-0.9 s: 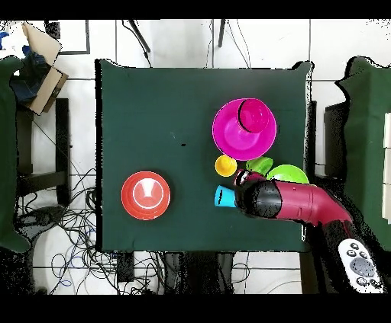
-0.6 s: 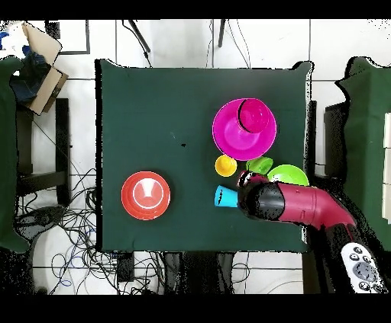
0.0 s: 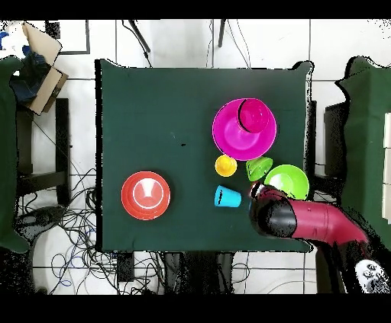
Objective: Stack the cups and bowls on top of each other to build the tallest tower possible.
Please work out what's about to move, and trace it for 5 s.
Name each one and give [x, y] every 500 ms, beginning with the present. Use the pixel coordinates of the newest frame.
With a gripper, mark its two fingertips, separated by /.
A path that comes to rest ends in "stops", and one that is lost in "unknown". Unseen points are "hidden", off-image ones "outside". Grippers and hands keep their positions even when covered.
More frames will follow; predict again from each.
large green bowl: [287, 187] [287, 187] [287, 187] [287, 187] [287, 187] [287, 187] [287, 187] [286, 187] [285, 191] [283, 201] [289, 202]
gripper: [261, 181]/[272, 187] [262, 208]/[274, 212] [249, 223]/[261, 224] [239, 225]/[251, 224] [246, 220]/[257, 219] [254, 216]/[266, 216] [257, 211]/[269, 211] [260, 205]/[272, 205] [259, 200]/[270, 200] [257, 200]/[268, 200] [263, 199]/[269, 199]

